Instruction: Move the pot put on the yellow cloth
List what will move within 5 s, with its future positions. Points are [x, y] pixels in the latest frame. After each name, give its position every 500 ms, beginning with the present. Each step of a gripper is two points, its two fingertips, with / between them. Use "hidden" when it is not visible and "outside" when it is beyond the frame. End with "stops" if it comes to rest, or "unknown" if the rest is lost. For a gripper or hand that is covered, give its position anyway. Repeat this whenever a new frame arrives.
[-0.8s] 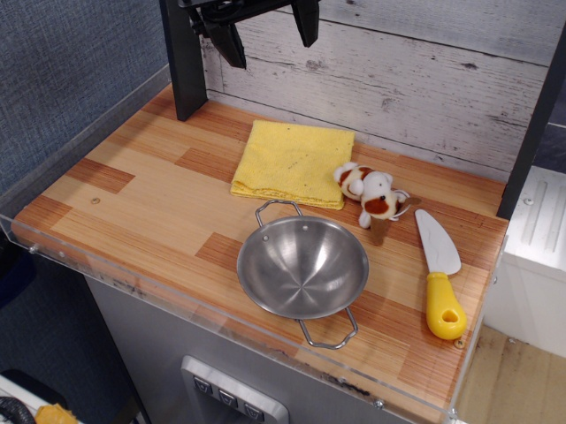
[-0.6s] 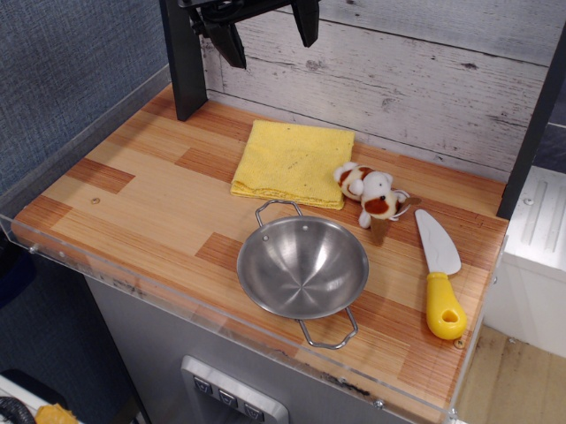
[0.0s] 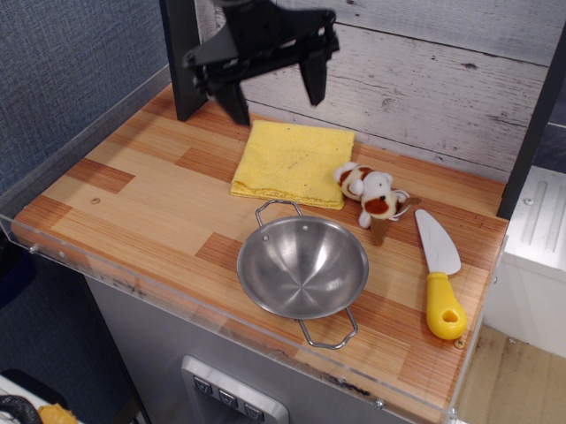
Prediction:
steel two-handled pot: [302, 269] [302, 269] [302, 269] [302, 269] [303, 264] [304, 258] [304, 253] [307, 211] [302, 158] [295, 124] [293, 128]
black robot gripper: [245, 125]/[317, 104] [241, 194]/[315, 177] [229, 241]/[300, 221] [217, 287]/[284, 266] [223, 289]/[275, 273] [234, 280]/[268, 270] [245, 271]/[261, 268] [243, 230]/[259, 226] [240, 178]/[256, 173] [237, 144]/[252, 139] [241, 147]/[255, 142]

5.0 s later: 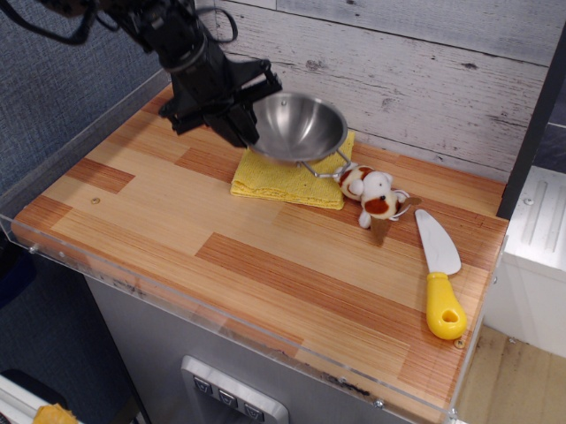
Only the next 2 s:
steel two-handled pot: [293, 128] [310, 149] [315, 153] stops
brown and white plush dog: [374, 196] [384, 200] [388, 201] stops
black robot gripper: [241, 147]/[255, 142] [260, 167]/[275, 163] [261, 179]/[290, 166] [252, 164]/[298, 144] [244, 135]/[302, 107]

